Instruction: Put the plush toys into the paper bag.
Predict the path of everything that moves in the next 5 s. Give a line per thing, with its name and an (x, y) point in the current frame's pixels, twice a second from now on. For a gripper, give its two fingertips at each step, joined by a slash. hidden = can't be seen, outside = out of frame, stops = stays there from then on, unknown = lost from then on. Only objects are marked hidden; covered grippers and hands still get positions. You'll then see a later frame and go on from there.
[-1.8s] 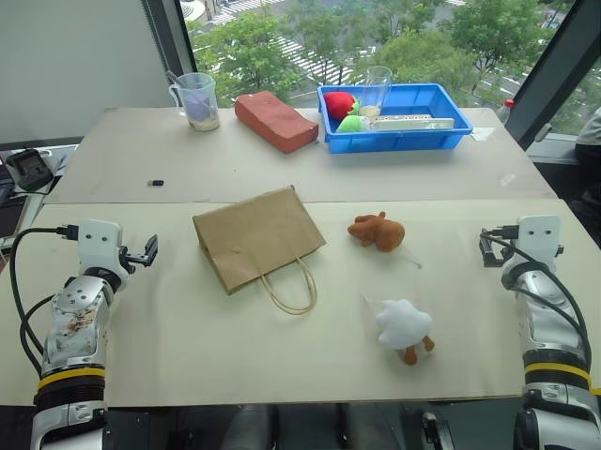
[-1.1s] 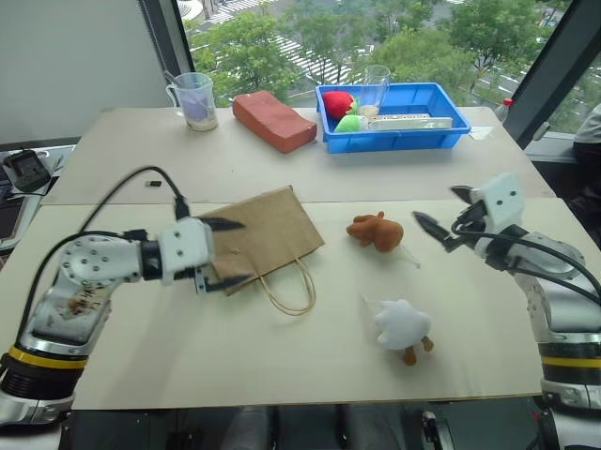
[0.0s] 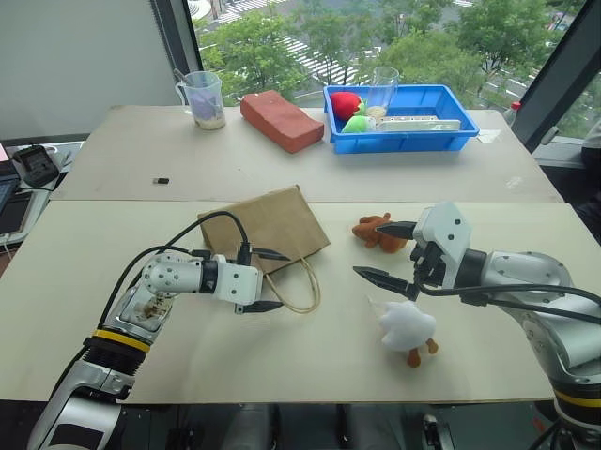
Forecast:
brown paper bag: (260, 240) (263, 239) (265, 239) (264, 238) (263, 236) (261, 234) (253, 226) (247, 202) (252, 207) (257, 208) (276, 218)
left gripper: (291, 259)/(285, 304) (293, 258)/(289, 303) (299, 258)/(295, 298) (298, 249)/(299, 265) (293, 230)/(295, 235) (293, 217)/(295, 222) (275, 166)/(276, 171) (228, 82)/(231, 86) (236, 100)/(239, 106) (268, 150)/(270, 155) (269, 145)/(271, 150)
right gripper: (352, 268)/(375, 229) (352, 265)/(375, 225) (354, 262)/(377, 223) (365, 260)/(389, 223) (344, 259)/(360, 237) (293, 251)/(300, 243) (269, 253)/(275, 248) (269, 253)/(274, 247) (272, 252)/(278, 247) (283, 231)/(294, 217) (311, 237)/(330, 217)

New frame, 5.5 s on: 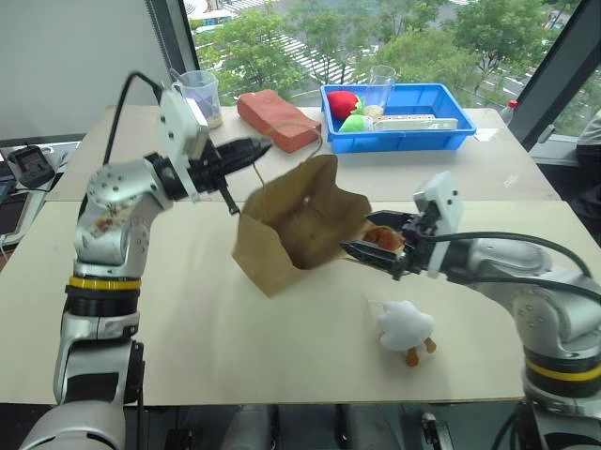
brown paper bag: (294, 227) (265, 214) (256, 220) (253, 224) (255, 222) (252, 223) (250, 226) (249, 225) (250, 225) (250, 223) (233, 234)
white plush duck: (405, 327) (405, 327) (405, 327) (407, 329) (367, 294) (288, 237) (266, 230) (264, 226) (262, 231) (263, 231) (246, 233)
brown plush animal: (377, 232) (377, 232) (377, 232) (377, 232) (377, 232) (377, 232) (377, 232) (374, 230) (366, 227) (339, 218) (288, 216)
left gripper: (270, 140)/(272, 144) (263, 135)/(265, 140) (262, 162)/(264, 167) (263, 180)/(265, 184) (270, 182)/(272, 186) (282, 183)/(284, 187) stops
right gripper: (340, 244)/(365, 217) (350, 272)/(371, 243) (379, 309)/(396, 277) (399, 333)/(411, 306) (360, 298)/(369, 286) (281, 239)/(288, 233) (276, 235)/(290, 225) (332, 237)/(355, 221) (368, 241)/(383, 228) (345, 230)/(351, 224) (295, 226)/(301, 221)

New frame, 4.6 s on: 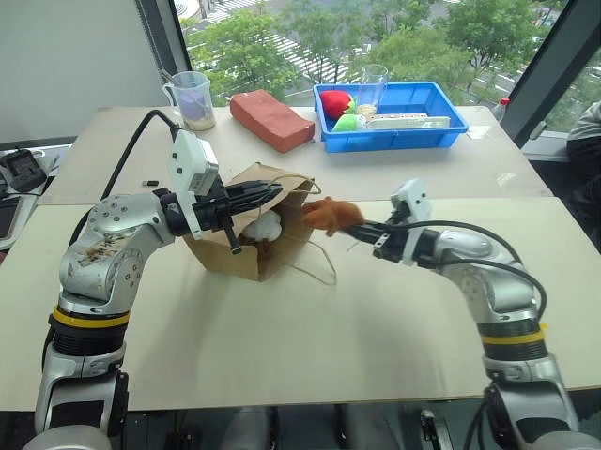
brown paper bag: (250, 223) (229, 236) (225, 243) (224, 242) (221, 243) (227, 241) (234, 239) (237, 238) (251, 231) (286, 223) (300, 222)
white plush duck: (263, 231) (242, 233) hidden hidden (237, 233) (241, 237) (245, 240) (250, 239) hidden hidden hidden
brown plush animal: (332, 216) (277, 216) (285, 232) (267, 242) (240, 245) (244, 246) (254, 247) (256, 246) (269, 234) (289, 228) hidden
left gripper: (281, 184)/(283, 188) (285, 181)/(287, 186) (275, 174)/(277, 179) (282, 169)/(284, 174) (290, 174)/(291, 179) (289, 176)/(291, 180) (287, 176)/(289, 181) (288, 178)/(290, 183) (288, 174)/(290, 179) (304, 149)/(306, 154) (301, 147)/(303, 151)
right gripper: (339, 228)/(345, 222) (285, 225)/(290, 220) (295, 244)/(300, 239) (270, 250)/(275, 245) (241, 246)/(245, 240) (258, 248)/(270, 231) (300, 253)/(318, 225) (311, 267)/(320, 251) (332, 234)/(334, 230) (312, 208)/(316, 203) (289, 193)/(293, 189)

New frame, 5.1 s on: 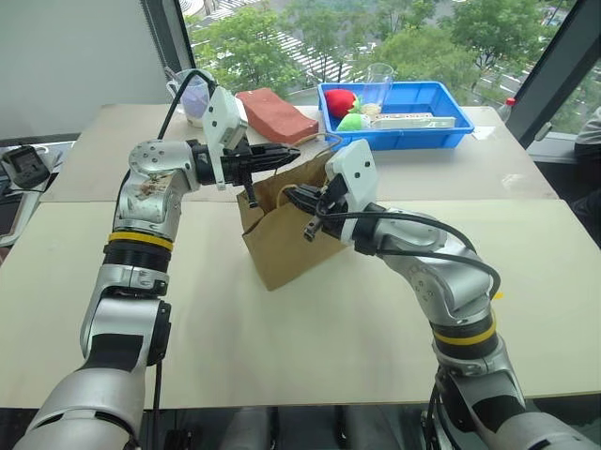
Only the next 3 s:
brown paper bag: (300, 222) (303, 226) (308, 227) (309, 227) (311, 227) (325, 234) (342, 242)
left gripper: (299, 150)/(300, 154) (264, 141)/(283, 182) (235, 203)/(254, 247) (245, 208)/(268, 246) (255, 212)/(283, 245) (277, 221)/(291, 241) (295, 229)/(298, 233)
right gripper: (284, 191)/(287, 188) (292, 217)/(315, 182) (340, 226)/(351, 176) (331, 211)/(340, 157) (321, 197)/(329, 138) (346, 197)/(353, 141) (372, 196)/(381, 143)

